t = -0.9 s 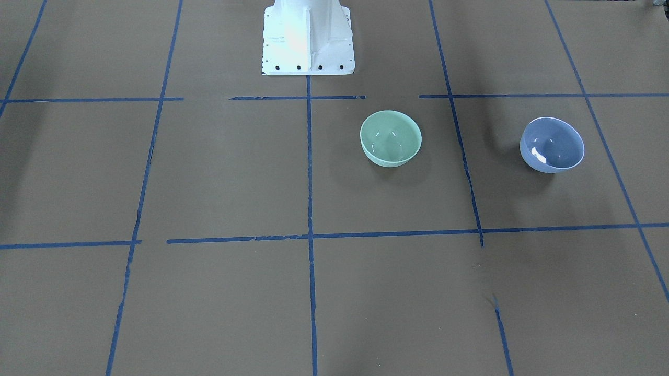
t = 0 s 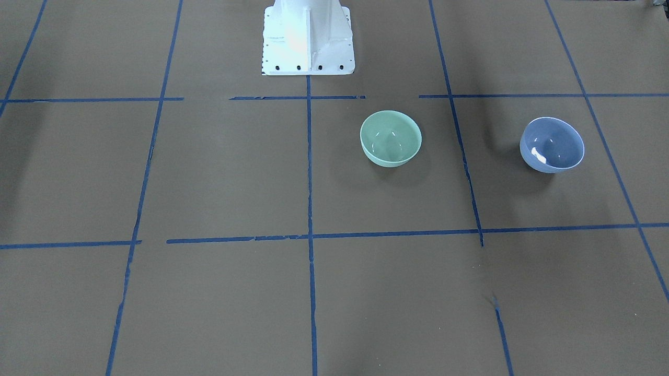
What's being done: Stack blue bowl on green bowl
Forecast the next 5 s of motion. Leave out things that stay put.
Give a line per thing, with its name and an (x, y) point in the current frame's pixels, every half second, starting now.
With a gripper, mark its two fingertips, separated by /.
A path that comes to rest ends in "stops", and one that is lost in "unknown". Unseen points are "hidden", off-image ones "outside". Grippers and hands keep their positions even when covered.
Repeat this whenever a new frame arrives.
blue bowl: (552, 145) (552, 145) (552, 145) (552, 146) (552, 151) (515, 146) (476, 140) (443, 135) (425, 134) (406, 132) (396, 134)
robot's left gripper: outside outside/(636, 128) (621, 147)/(588, 144) (597, 150)/(568, 149) (579, 152)/(577, 152) (570, 145)/(569, 145) (522, 136)/(521, 136) (462, 133)/(461, 133) (431, 124)/(429, 124) (428, 125)/(427, 126) (425, 127)/(423, 127)

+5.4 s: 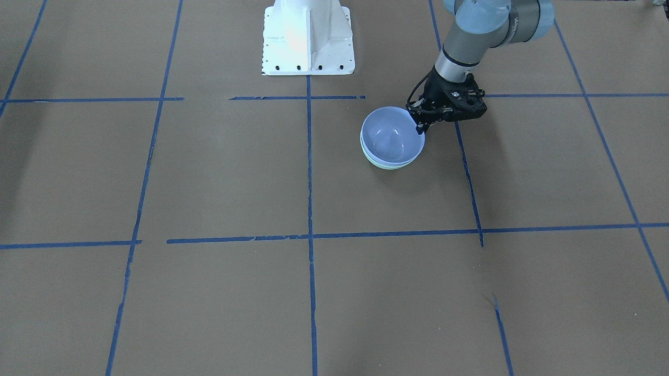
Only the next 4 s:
robot's left gripper: (421, 131)/(419, 132) (424, 131)/(413, 133) (458, 128)/(425, 130) (557, 136)/(517, 131) outside/(634, 120) outside outside stops

